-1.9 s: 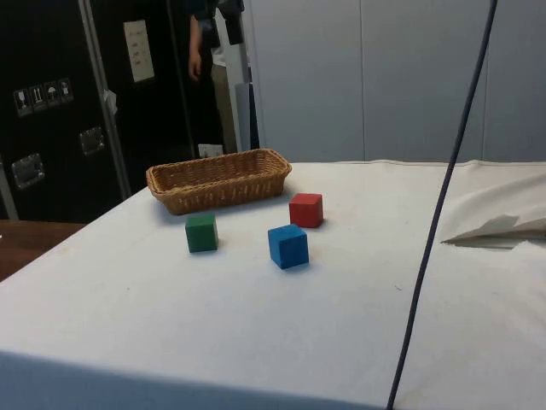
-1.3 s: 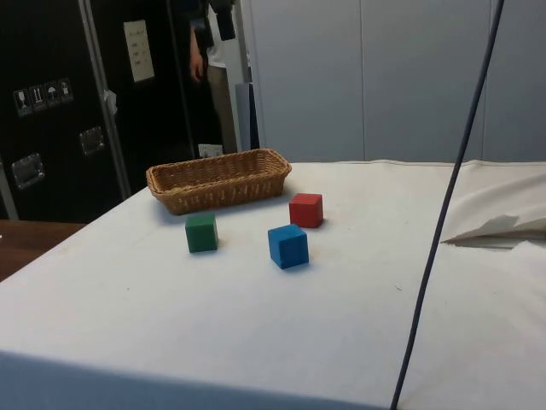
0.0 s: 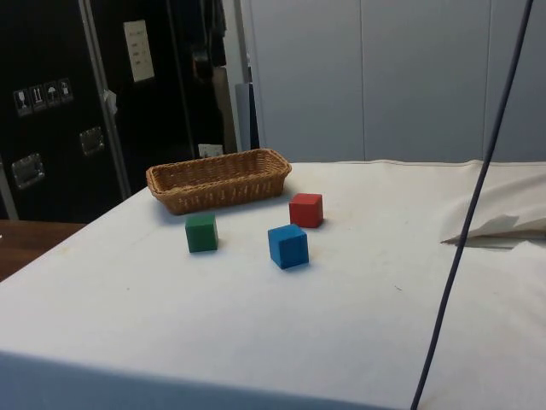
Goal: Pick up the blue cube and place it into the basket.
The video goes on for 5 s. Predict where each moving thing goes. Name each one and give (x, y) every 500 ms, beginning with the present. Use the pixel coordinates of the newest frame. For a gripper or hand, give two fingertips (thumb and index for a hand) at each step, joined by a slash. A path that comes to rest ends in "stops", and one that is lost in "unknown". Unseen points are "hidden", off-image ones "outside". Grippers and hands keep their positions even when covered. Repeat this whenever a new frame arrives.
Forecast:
robot gripper: (219, 65)/(203, 75) (217, 89)/(208, 101) (216, 110)/(219, 123) (227, 129)/(236, 141) (240, 149)/(253, 163) (264, 164)/(286, 179) (270, 185)/(291, 203) (268, 205)/(292, 223) (270, 215)/(294, 234) (275, 221)/(299, 240) (278, 229)/(301, 249)

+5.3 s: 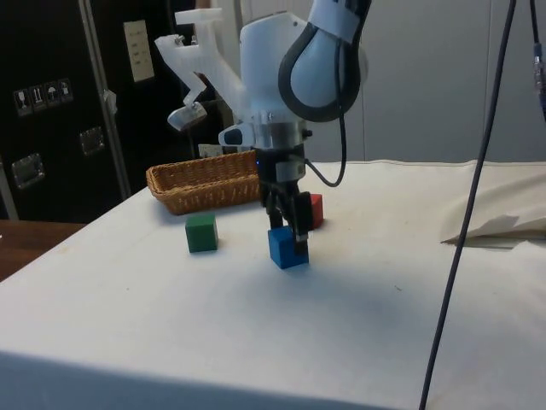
blue cube: (288, 246) (288, 246) (285, 236) (281, 206) (270, 192) (259, 180) (251, 167) (244, 153) (239, 145) (236, 143) (244, 140)
robot gripper: (278, 233)/(301, 254) (280, 240)/(297, 255) (278, 230)/(295, 245) (274, 202)/(290, 215) (265, 189)/(280, 202) (254, 178)/(267, 190) (247, 166)/(258, 177) (242, 152)/(250, 162) (237, 145)/(243, 155) (236, 142)/(240, 152) (245, 140)/(246, 150)
human hand: outside outside (209, 80)/(206, 86) (208, 80)/(206, 87) (202, 80)/(201, 86) (202, 87)/(202, 93) (199, 89)/(197, 96) stops

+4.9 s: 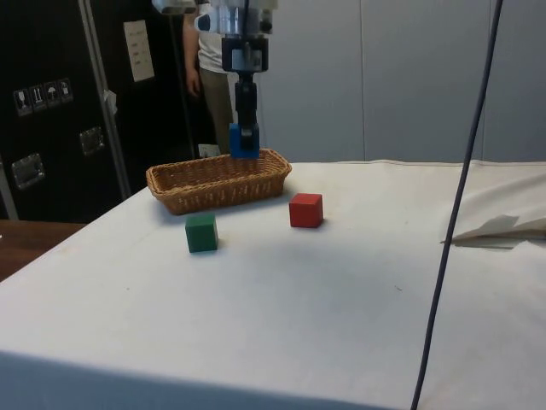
blue cube: (244, 141) (243, 138) (239, 141) (237, 146) (235, 139) (236, 143) (237, 147) (233, 155) (227, 166) (224, 173) (224, 175)
robot gripper: (245, 141)/(247, 150) (245, 138)/(245, 148) (241, 141)/(240, 149) (239, 146)/(237, 154) (238, 139)/(235, 147) (240, 143)/(235, 151) (241, 147)/(235, 155) (238, 154)/(231, 162) (232, 164)/(225, 172) (230, 170)/(221, 177) (231, 164)/(218, 173)

